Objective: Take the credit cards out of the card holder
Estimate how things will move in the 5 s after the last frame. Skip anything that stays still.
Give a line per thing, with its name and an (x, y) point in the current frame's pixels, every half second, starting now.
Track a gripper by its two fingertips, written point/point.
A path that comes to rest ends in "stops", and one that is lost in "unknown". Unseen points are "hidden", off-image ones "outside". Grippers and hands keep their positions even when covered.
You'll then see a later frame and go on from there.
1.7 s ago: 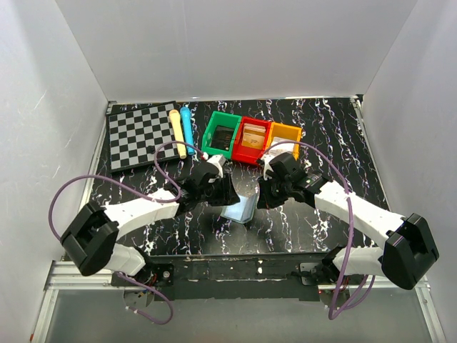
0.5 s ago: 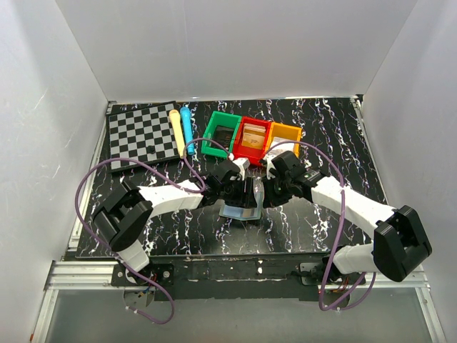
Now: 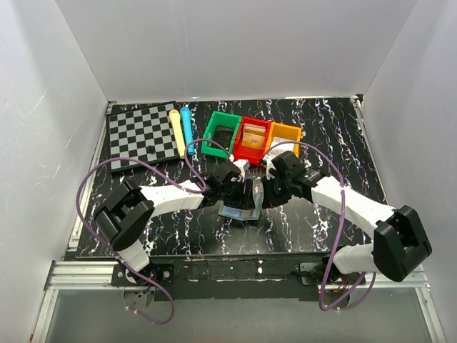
robot's left gripper: (243, 204)/(254, 207) (243, 205)/(254, 207) (244, 206)/(255, 208) (242, 207)/(251, 209) (240, 200)/(253, 203) (243, 201)/(255, 203) (244, 201)/(256, 203) (242, 204)/(253, 206) (224, 206)/(243, 211) (225, 203)/(242, 209) (235, 204)/(247, 214)

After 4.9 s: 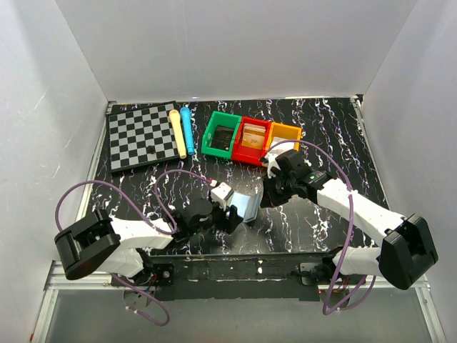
robot's left gripper: (231, 209)/(243, 218) (241, 205)/(251, 216) (240, 210)/(250, 221) (241, 208)/(250, 217) (239, 208)/(248, 217) (238, 207)/(248, 217) (237, 206)/(248, 217) (236, 205)/(247, 215) (236, 204)/(248, 215) (232, 202)/(245, 213) (230, 202)/(244, 212)

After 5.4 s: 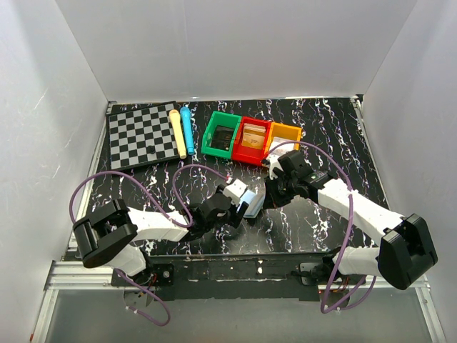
robot's left gripper: (230, 201)/(244, 211) (237, 202)/(250, 215) (236, 203)/(250, 216) (235, 205)/(248, 218) (234, 203)/(248, 215) (234, 202)/(247, 214) (232, 203)/(246, 215) (243, 194)/(258, 206) (246, 204)/(259, 214) (246, 202)/(260, 212) (245, 198)/(260, 208)

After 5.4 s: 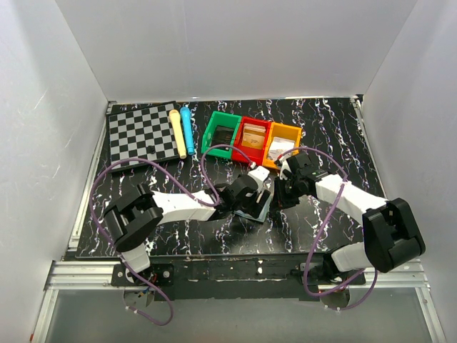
light blue card holder: (258, 207) (258, 207) (258, 207) (258, 207) (259, 206) (259, 203) (260, 200) (260, 196) (261, 192) (261, 192) (258, 196)
robot's left gripper: (247, 197)/(262, 207) (246, 200)/(261, 211) (247, 201)/(262, 212) (247, 200)/(262, 211) (248, 201)/(263, 212) (247, 203)/(262, 214) (244, 202)/(259, 211) (237, 196)/(252, 204) (235, 192)/(251, 199) (235, 182)/(251, 189) (231, 174)/(248, 181)

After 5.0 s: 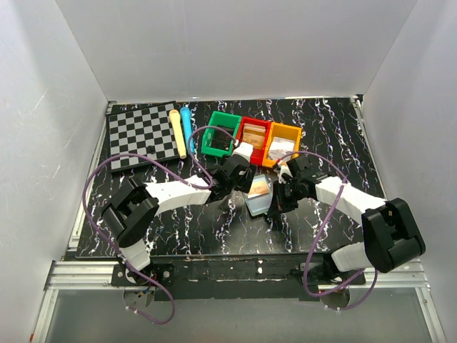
light blue card holder: (258, 196) (257, 200) (256, 202) (256, 203) (256, 206) (256, 208) (254, 209) stops
orange credit card: (257, 189) (254, 194) (253, 195) (252, 197) (251, 201) (250, 204) (246, 207) (243, 210) stops
robot's left gripper: (231, 174)/(248, 181) (231, 181)/(247, 187) (242, 178)/(255, 184) (240, 185)/(251, 189) (243, 191)/(246, 192) (235, 201)/(236, 201) (222, 211)/(224, 211) (215, 202)/(225, 203) (232, 205)/(236, 205) (235, 211)/(237, 210) (235, 210)/(237, 210)
robot's right gripper: (269, 214)/(269, 214) (270, 219)/(270, 219) (273, 221)/(273, 221) (273, 220)/(274, 220) (272, 218)/(276, 218) (272, 214)/(276, 215) (268, 204)/(274, 206) (278, 194)/(291, 194) (259, 195)/(275, 194) (250, 201)/(257, 202) (249, 205)/(255, 207)

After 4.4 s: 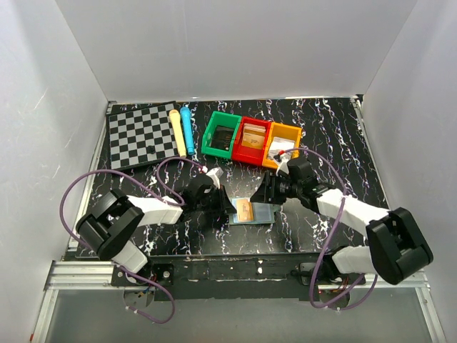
robot's right gripper: (250, 199)/(258, 200) (249, 205)/(255, 206) (249, 207)/(255, 208) (248, 209)/(253, 211) (247, 209)/(250, 210) (246, 208)/(251, 210) (246, 208)/(251, 210) (248, 208)/(250, 209) (248, 207)/(249, 208) (251, 206)/(251, 206) (253, 206)/(253, 206)

